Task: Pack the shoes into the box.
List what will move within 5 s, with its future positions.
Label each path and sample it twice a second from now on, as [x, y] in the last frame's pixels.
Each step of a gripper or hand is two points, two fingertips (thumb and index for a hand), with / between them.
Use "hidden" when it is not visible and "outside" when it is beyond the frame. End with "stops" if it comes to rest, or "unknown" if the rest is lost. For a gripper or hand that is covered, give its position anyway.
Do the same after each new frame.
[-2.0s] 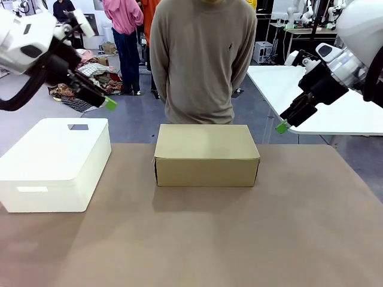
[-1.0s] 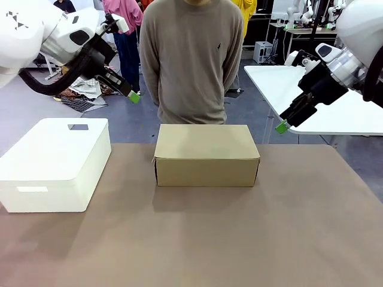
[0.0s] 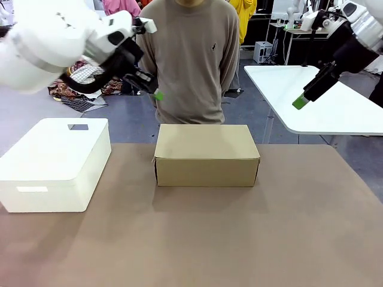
robot's left gripper: [163, 98]/[163, 98] [187, 105]/[187, 105] [193, 110]/[193, 110] [193, 110]/[193, 110] [195, 110]/[195, 110] [203, 117]/[203, 117] [205, 122]/[205, 122] [201, 128]/[201, 128] [202, 128]/[202, 128] [204, 104]/[204, 104] [198, 107]/[198, 107]

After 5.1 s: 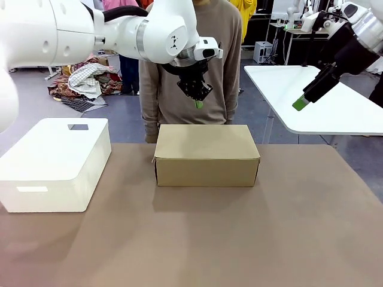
brown cardboard shoe box: [207, 155] [207, 155] [207, 155] [207, 155] [207, 155] [207, 155] [213, 152] [248, 131] [298, 102] [305, 102] [311, 103]
hand on the left: outside outside outside outside [159, 114]/[159, 120] [149, 140]/[144, 150] [167, 131]/[161, 155] [211, 117]/[211, 145] [287, 100]/[292, 124] [263, 113]/[264, 129] [239, 126]/[236, 134]
hand on the right: outside outside outside outside [255, 113]/[254, 120] [259, 130]/[264, 145] [254, 126]/[260, 143] [269, 100]/[279, 112] [280, 75]/[289, 75] [269, 88]/[274, 90] [258, 100]/[259, 104]
robot's left gripper: [200, 107]/[200, 107] [201, 107]/[201, 107] [200, 107]/[200, 107] [181, 108]/[181, 108] [157, 111]/[151, 106] [142, 130]/[130, 119] [138, 145]/[128, 132] stops

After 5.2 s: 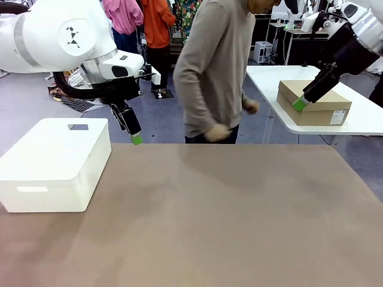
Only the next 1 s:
hand on the left: [230, 131]/[225, 136] [191, 145]/[187, 151] [269, 121]/[264, 126]
hand on the right: [254, 105]/[253, 110] [257, 109]/[253, 113] [263, 84]/[260, 89]

